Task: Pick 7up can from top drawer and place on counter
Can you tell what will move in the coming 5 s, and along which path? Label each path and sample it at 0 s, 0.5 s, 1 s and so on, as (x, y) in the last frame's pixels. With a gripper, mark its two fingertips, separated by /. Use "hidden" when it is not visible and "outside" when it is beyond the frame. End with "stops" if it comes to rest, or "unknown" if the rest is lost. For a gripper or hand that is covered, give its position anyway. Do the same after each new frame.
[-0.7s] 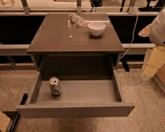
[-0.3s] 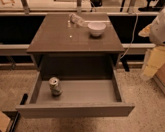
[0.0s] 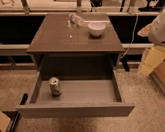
robot gripper with yellow fingers: (140, 76)/(138, 34) (128, 75)/(129, 34) (119, 73)/(123, 34) (111, 73)/(116, 36) (101, 78)/(105, 44) (94, 79)/(98, 46) (86, 80)/(91, 48) (79, 82)/(84, 51) (72, 84)/(75, 54) (65, 88)/(67, 58) (57, 94)/(59, 65)

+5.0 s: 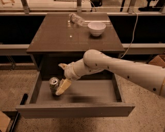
7up can: (55, 86) (55, 86) (55, 85) (57, 78) (61, 69) (65, 54) (66, 40) (66, 30) (68, 28) (71, 30) (71, 30)
robot gripper with yellow fingers: (57, 94)/(59, 65) (53, 94)/(56, 72) (52, 90)/(55, 77) (53, 82)/(56, 69) (57, 74)/(61, 58) (62, 58)/(66, 42) (62, 43)/(68, 29) (61, 32)/(68, 21) (62, 28)/(68, 21) (65, 29)/(71, 23) (66, 29)/(71, 23)

